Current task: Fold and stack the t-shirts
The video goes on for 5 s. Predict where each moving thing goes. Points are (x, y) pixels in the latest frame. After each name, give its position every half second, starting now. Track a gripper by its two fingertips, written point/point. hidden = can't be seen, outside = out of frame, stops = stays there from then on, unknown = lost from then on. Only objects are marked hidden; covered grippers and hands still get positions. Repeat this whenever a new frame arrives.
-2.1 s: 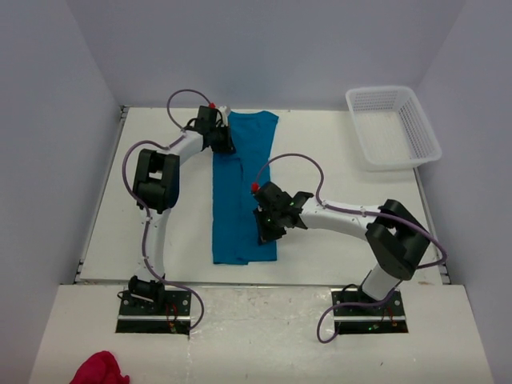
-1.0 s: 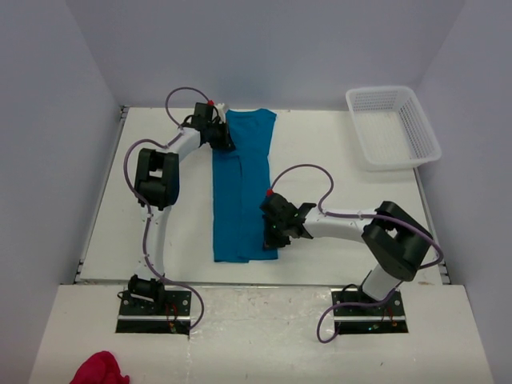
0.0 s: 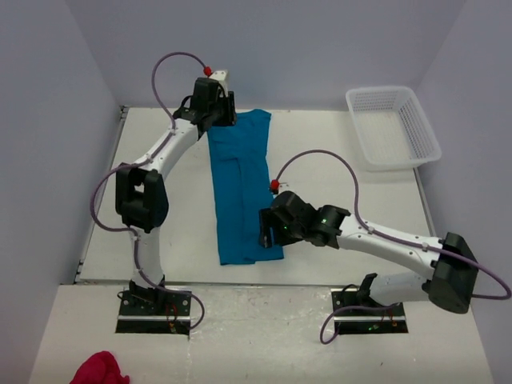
blue t-shirt: (243, 186) (243, 186) (243, 186) (243, 186) (243, 186) (243, 187) (244, 188) (245, 189) (244, 192) (244, 199) (245, 203)
robot's left gripper: (228, 118)/(237, 119) (221, 167)/(228, 166) (216, 198)/(222, 196) (214, 223)/(219, 222) (214, 245)/(221, 244) (218, 259)/(226, 258) (221, 260)/(230, 258) (230, 261)/(234, 260) (228, 262)/(228, 262) (224, 271)/(224, 271) (220, 277)/(220, 277)
robot's right gripper: (260, 241)/(278, 237) (280, 257)/(299, 255) (274, 254)/(285, 254) (278, 256)/(278, 256) (279, 256)/(279, 256) (279, 257)/(279, 257) (281, 258)/(281, 258) (281, 258)/(281, 258) (283, 260)/(283, 260) (283, 270)/(283, 270) (284, 276)/(284, 276)

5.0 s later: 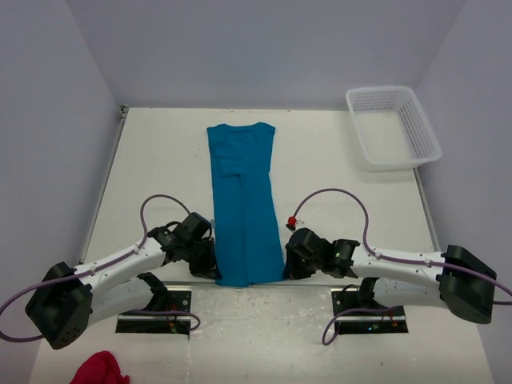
blue t-shirt: (245, 205) (243, 188) (242, 174) (242, 172) (242, 171) (242, 170) (242, 170) (242, 170) (239, 168) stops
robot's left gripper: (220, 278)/(220, 278) (235, 235)/(235, 235) (225, 187)/(225, 187) (220, 183)/(220, 183) (222, 179)/(222, 179) (208, 150)/(221, 145) (255, 187)/(255, 187) (261, 186)/(261, 186) (250, 177)/(250, 177) (245, 152)/(245, 152) (239, 143)/(239, 143)
robot's right gripper: (284, 276)/(284, 276) (270, 236)/(270, 236) (269, 185)/(269, 185) (270, 176)/(270, 176) (269, 169)/(269, 169) (267, 152)/(287, 148) (276, 182)/(276, 182) (265, 204)/(265, 204) (261, 210)/(261, 210) stops

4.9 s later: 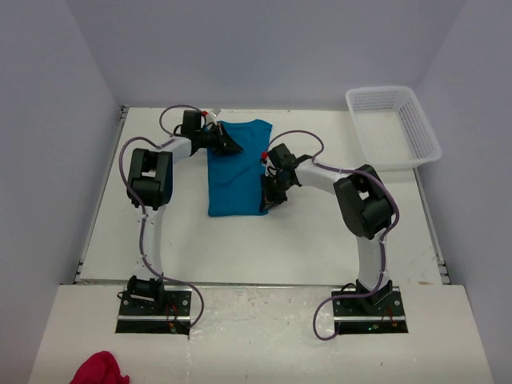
blue t-shirt: (238, 167) (238, 167) (239, 166) (240, 165) (241, 164) (234, 170) (238, 183) (244, 204) (245, 222) (246, 230) (246, 230)
robot's left gripper: (243, 150)/(243, 150) (233, 148)/(233, 148) (228, 168)/(228, 168) (226, 167)/(226, 167) (224, 162)/(224, 162) (215, 169)/(215, 169) (218, 180)/(218, 180) (225, 201)/(225, 201) (220, 225)/(220, 225) (219, 211)/(219, 211) (226, 205)/(226, 205)
robot's right gripper: (261, 210)/(261, 210) (261, 206)/(261, 206) (260, 208)/(260, 208) (258, 210)/(258, 210) (256, 211)/(256, 211) (257, 213)/(257, 213) (262, 227)/(262, 227) (263, 258)/(263, 258) (265, 287)/(265, 287) (278, 274)/(278, 274) (284, 223)/(284, 223)

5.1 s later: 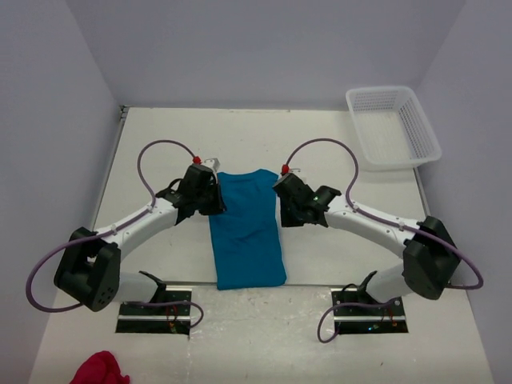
blue t-shirt: (246, 230) (246, 230) (246, 230) (249, 221) (254, 209) (251, 204) stops
robot's left gripper: (226, 209)/(226, 209) (227, 220)/(227, 220) (227, 226)/(227, 226) (231, 219)/(231, 219) (234, 208)/(234, 208) (228, 199)/(228, 199) (217, 196)/(228, 195) (213, 233)/(225, 230) (214, 231)/(226, 228) (212, 233)/(224, 230) (209, 248)/(223, 244)
robot's right gripper: (284, 223)/(284, 223) (270, 225)/(270, 225) (268, 227)/(268, 227) (272, 222)/(272, 222) (276, 206)/(276, 206) (278, 202)/(278, 202) (280, 218)/(293, 217) (280, 250)/(291, 251) (269, 252)/(278, 252) (269, 253)/(272, 253) (271, 253)/(271, 253)

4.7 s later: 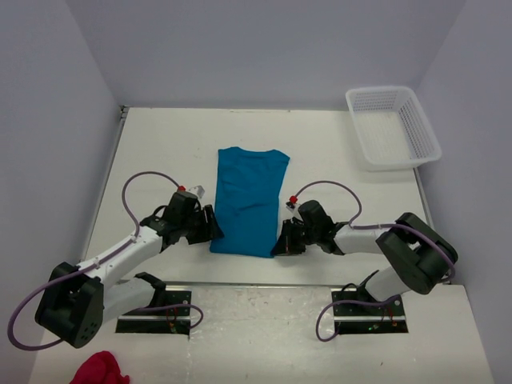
blue t-shirt: (249, 202) (249, 202) (249, 202) (249, 202) (249, 202) (252, 208) (254, 215) (255, 212) (256, 201) (254, 192) (257, 188)
robot's left gripper: (210, 238)/(223, 235) (210, 249)/(223, 245) (212, 249)/(220, 247) (212, 249)/(217, 248) (216, 251)/(216, 251) (220, 257)/(220, 257) (221, 261)/(221, 261) (220, 259)/(220, 259) (230, 208)/(230, 208) (226, 169)/(226, 169) (219, 158)/(228, 155)
robot's right gripper: (271, 253)/(271, 253) (270, 253)/(270, 253) (270, 253)/(270, 253) (270, 253)/(270, 253) (273, 253)/(273, 253) (279, 254)/(279, 254) (284, 264)/(284, 264) (288, 264)/(288, 264) (286, 213)/(286, 213) (286, 178)/(286, 178) (283, 161)/(292, 162)

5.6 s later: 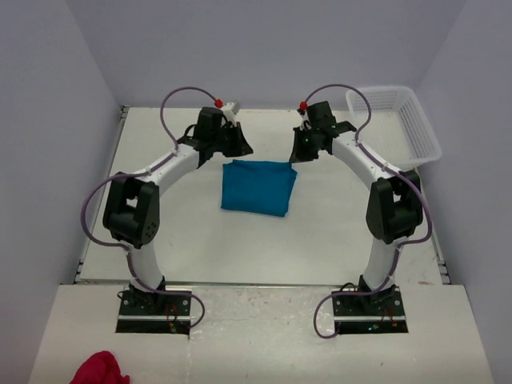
blue t-shirt: (257, 188) (257, 188) (258, 186) (265, 183) (269, 182) (268, 182) (265, 184) (260, 186) stops
robot's left gripper: (252, 151)/(252, 151) (260, 166)/(260, 166) (245, 161)/(245, 161) (238, 155)/(238, 155) (242, 152)/(242, 152) (262, 174)/(262, 174) (255, 183)/(255, 183) (250, 177)/(250, 177) (254, 197)/(254, 197) (250, 207)/(250, 207) (250, 194)/(250, 194)
robot's right gripper: (290, 161)/(290, 161) (279, 168)/(279, 168) (282, 168)/(282, 168) (295, 161)/(295, 161) (294, 152)/(294, 152) (275, 184)/(275, 184) (280, 196)/(280, 196) (281, 182)/(281, 182) (275, 182)/(275, 182) (276, 189)/(276, 189) (272, 178)/(272, 178)

